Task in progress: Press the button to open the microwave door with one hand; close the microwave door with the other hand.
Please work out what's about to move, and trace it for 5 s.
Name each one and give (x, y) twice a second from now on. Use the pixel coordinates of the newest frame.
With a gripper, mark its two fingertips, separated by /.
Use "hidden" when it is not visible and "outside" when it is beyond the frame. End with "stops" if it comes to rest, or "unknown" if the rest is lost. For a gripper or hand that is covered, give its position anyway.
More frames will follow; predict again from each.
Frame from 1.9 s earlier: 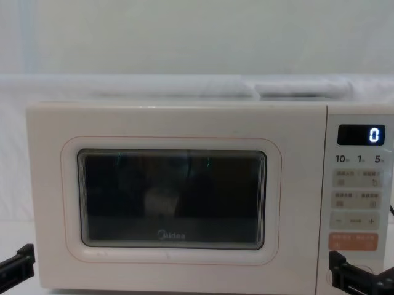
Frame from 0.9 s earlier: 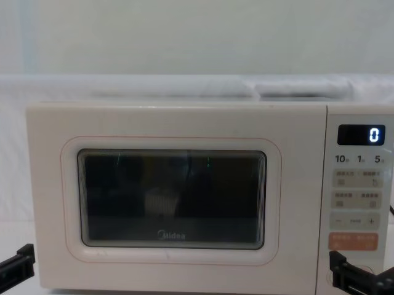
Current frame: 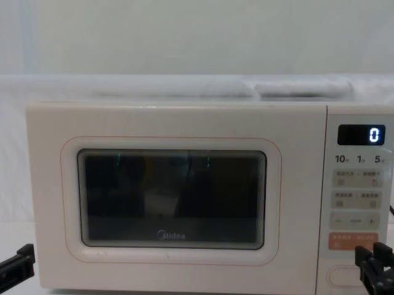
right gripper: (360, 253)/(379, 248) (362, 257)/(377, 254) (365, 262)/(376, 260) (367, 267)/(375, 266) (361, 282)/(369, 281) (356, 279)/(364, 279) (352, 277)/(360, 277) (349, 277)/(357, 277) (347, 274)/(355, 273) (344, 271)/(351, 270) (343, 271)/(351, 270)

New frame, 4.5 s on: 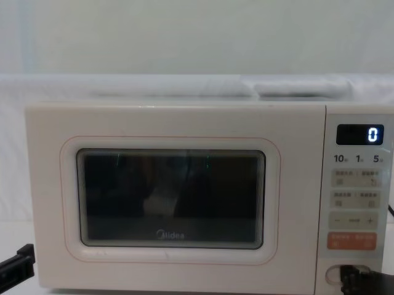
microwave door: (177, 198) (176, 204) (133, 211) (50, 216) (21, 215) stops
right gripper: (344, 271)/(351, 270) (343, 271)/(351, 270) (346, 273)/(354, 273) (359, 277)/(367, 276) (375, 272)/(383, 271) (375, 264)/(392, 263) (363, 271)/(393, 272) (357, 277)/(393, 279) stops

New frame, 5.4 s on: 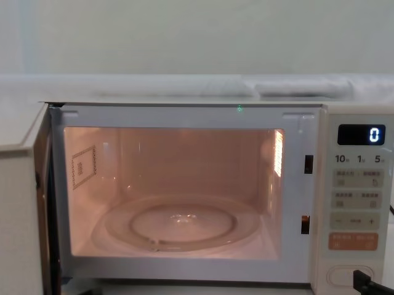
microwave door: (21, 215) (21, 215) (21, 215) (21, 215) (21, 215) (21, 215) (21, 215) (21, 215) (21, 215) (50, 216) (79, 217)

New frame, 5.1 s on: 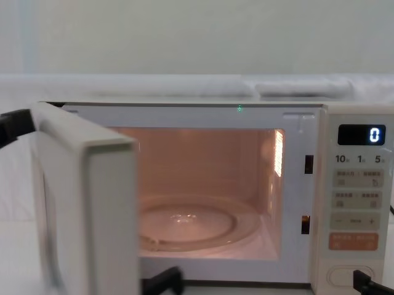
microwave door: (85, 218) (130, 215) (160, 213) (169, 210) (177, 206) (181, 203) (181, 201) (181, 200) stops
left gripper: (32, 120)/(26, 117) (75, 126)/(68, 124) (106, 134)/(98, 131) (124, 138)/(117, 135) (144, 135)/(136, 133) (157, 134)/(150, 132) (173, 129)/(164, 126) (176, 128)/(167, 125) stops

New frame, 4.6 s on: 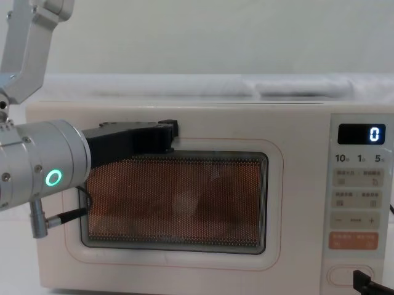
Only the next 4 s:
left gripper: (175, 128)/(167, 126) (177, 128)/(168, 127) (177, 130)/(168, 128) (161, 129)/(152, 127) (139, 132)/(116, 130) (95, 187)/(46, 183) (72, 226)/(20, 225) (54, 256)/(0, 258) (55, 254)/(0, 256)

